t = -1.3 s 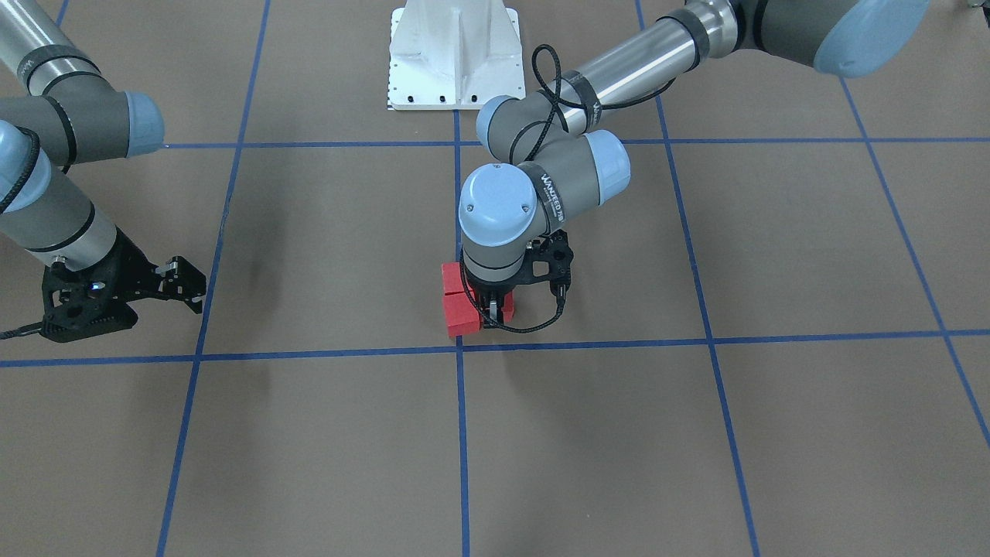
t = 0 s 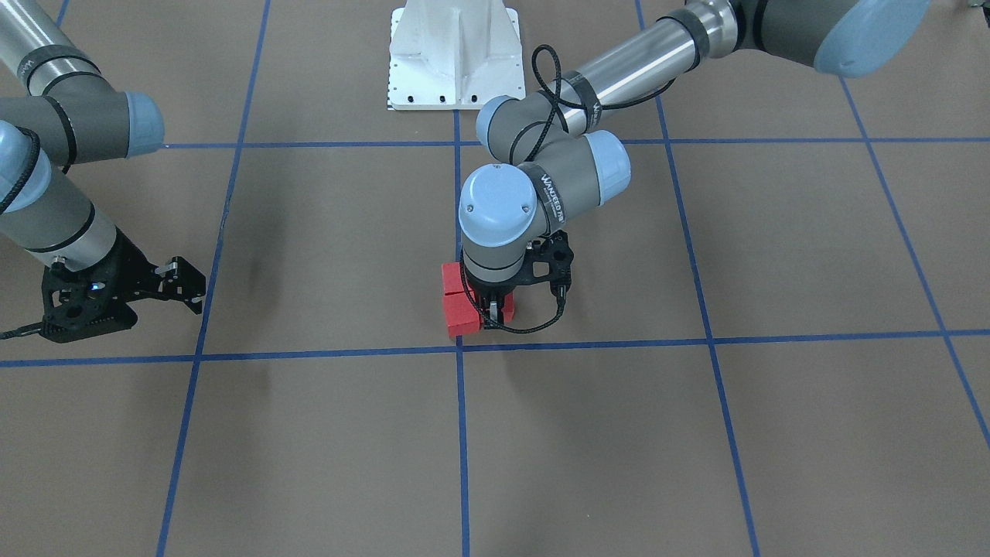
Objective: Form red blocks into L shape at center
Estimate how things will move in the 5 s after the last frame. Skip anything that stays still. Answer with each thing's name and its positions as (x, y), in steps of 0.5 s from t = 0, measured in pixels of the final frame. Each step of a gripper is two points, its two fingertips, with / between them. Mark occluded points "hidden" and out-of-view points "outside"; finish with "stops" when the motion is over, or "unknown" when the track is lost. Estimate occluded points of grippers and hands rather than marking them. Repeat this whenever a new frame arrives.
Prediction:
robot's left gripper: (490, 291)/(491, 321) (491, 294)/(492, 326) (492, 295)/(493, 330) (497, 289)/(500, 341) (518, 274)/(510, 329) (624, 282)/(591, 327) (824, 275)/(768, 297) (986, 260)/(919, 265) outside outside outside
robot's right gripper: (198, 310)/(134, 324) (198, 310)/(133, 324) (197, 311)/(133, 325) (198, 311)/(134, 325) (195, 318)/(129, 331) (137, 337)/(65, 345) outside outside outside outside outside

